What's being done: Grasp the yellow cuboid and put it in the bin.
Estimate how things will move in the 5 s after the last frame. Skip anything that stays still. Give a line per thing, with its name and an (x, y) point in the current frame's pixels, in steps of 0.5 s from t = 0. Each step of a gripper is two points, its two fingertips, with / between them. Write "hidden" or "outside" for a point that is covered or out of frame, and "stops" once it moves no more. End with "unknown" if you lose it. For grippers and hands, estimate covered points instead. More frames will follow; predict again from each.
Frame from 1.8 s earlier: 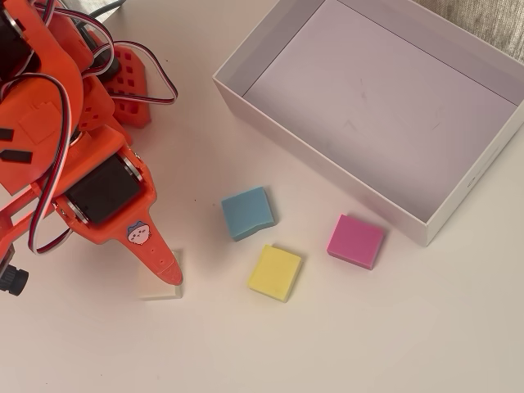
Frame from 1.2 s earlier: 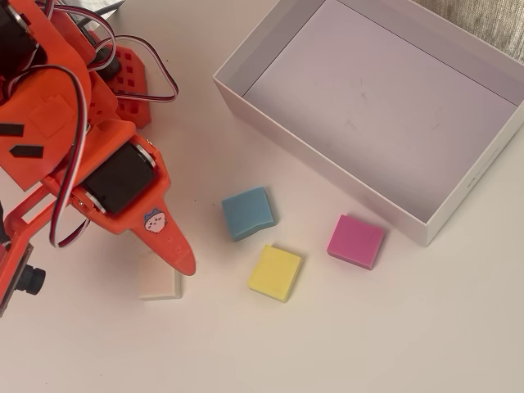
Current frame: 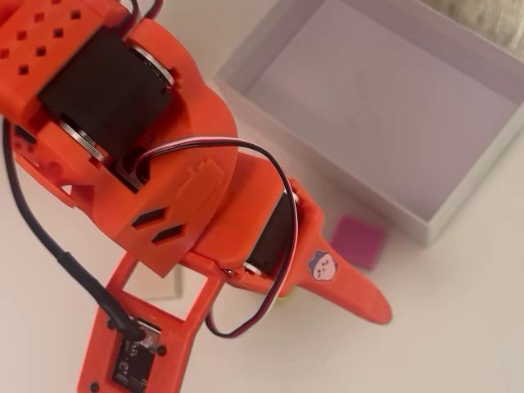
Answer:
yellow cuboid: (275, 273) (275, 273) (275, 273) (275, 273) (275, 273) (275, 273) (332, 300) (453, 75) (363, 89) hidden (361, 156)
gripper: (280, 275)/(376, 321) (248, 272)/(335, 313) (240, 259)/(324, 297) (241, 253)/(311, 285) (244, 255)/(312, 287) (252, 264)/(276, 276) (305, 296)/(328, 305) (441, 102)/(469, 86) (314, 105)/(336, 95) (368, 101)/(470, 41) (423, 218)/(505, 76)

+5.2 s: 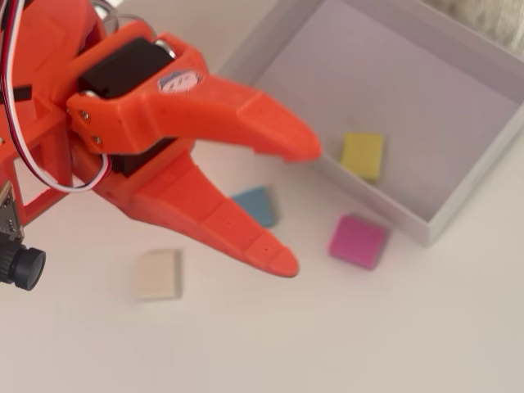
gripper: (321, 281)/(361, 198) (262, 273)/(307, 262) (229, 248)/(245, 248) (213, 241)/(213, 241) (212, 234)/(212, 234) stops

